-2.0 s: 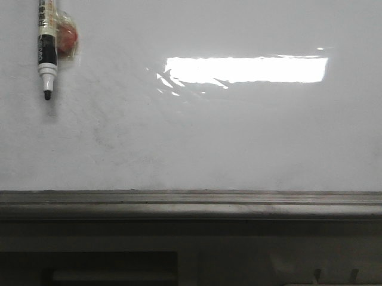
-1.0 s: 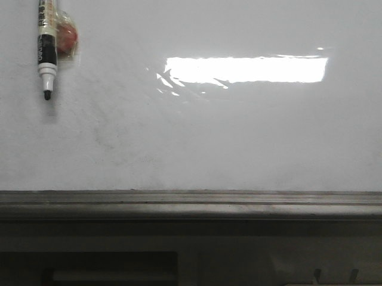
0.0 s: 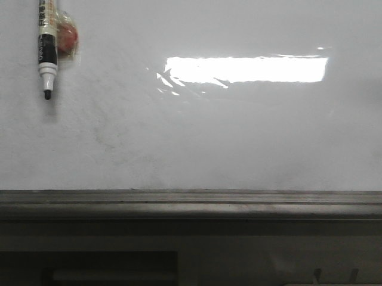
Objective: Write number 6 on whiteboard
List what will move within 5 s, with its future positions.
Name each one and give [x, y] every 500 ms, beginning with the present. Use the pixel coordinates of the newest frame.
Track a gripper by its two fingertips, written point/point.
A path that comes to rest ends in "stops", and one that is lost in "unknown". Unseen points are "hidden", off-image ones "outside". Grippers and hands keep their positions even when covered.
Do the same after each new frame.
whiteboard marker with taped red magnet: [54, 41] [54, 40] [55, 40] [55, 40] [54, 41] [53, 43] [52, 44] [52, 41] [65, 25] hidden hidden
left gripper: outside outside outside [80, 57]/[60, 64] [63, 71]/[48, 74] [50, 86]/[38, 84] [45, 93]/[35, 90] [46, 87]/[35, 85] outside outside outside
right gripper: outside outside outside outside outside [294, 0]/[297, 4] outside [90, 0]/[99, 9] outside outside outside

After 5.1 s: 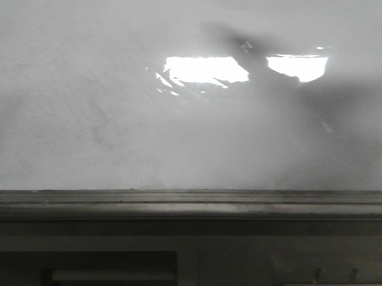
whiteboard marker with taped red magnet: hidden [193, 1] [269, 19] [184, 42] [189, 28] [185, 19] [156, 18] [110, 17] [65, 17] [56, 21] [68, 27]
left gripper: outside outside outside outside outside [139, 18]/[118, 17] [164, 38]/[140, 39] [127, 35]/[107, 40] [91, 32]/[73, 41] [82, 39]/[67, 49] [91, 47]/[76, 59]
right gripper: outside outside [306, 8]/[324, 18] [214, 23]/[234, 33] outside outside outside outside outside outside outside

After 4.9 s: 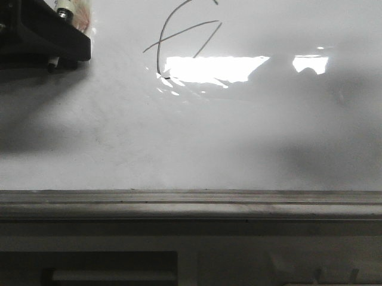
left gripper: [90, 49]/[77, 60] [97, 40]/[73, 58] [104, 30]/[68, 56] outside outside outside outside outside outside outside outside

